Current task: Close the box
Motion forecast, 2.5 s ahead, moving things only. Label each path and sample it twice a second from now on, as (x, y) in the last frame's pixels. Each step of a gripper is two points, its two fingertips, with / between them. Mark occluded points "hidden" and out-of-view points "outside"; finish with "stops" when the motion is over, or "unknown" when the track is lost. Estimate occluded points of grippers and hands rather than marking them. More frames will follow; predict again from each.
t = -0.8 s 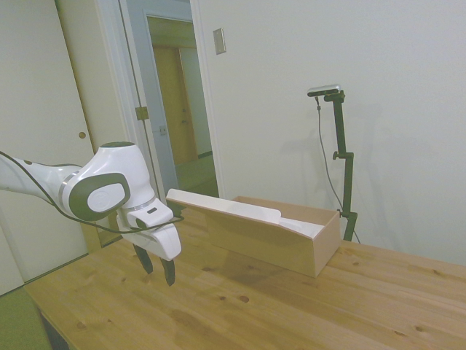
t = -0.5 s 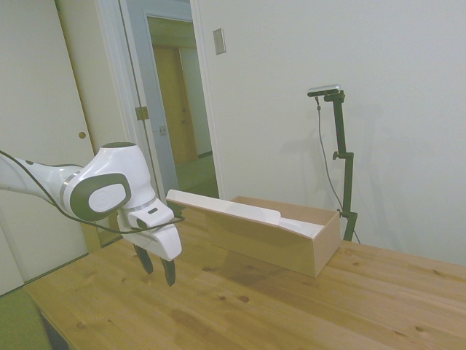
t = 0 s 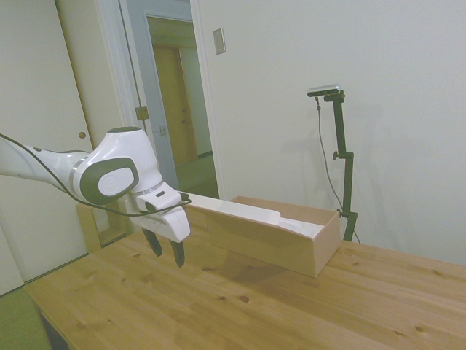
brown cardboard box with hinged lid: (268, 230) (267, 228) (266, 226) (265, 219) (267, 216) (274, 226)
robot gripper: (159, 256)/(181, 267) (175, 233)/(197, 242) (190, 210)/(213, 217) (215, 189)/(239, 194) (236, 176)/(261, 181) (255, 175)/(282, 178)

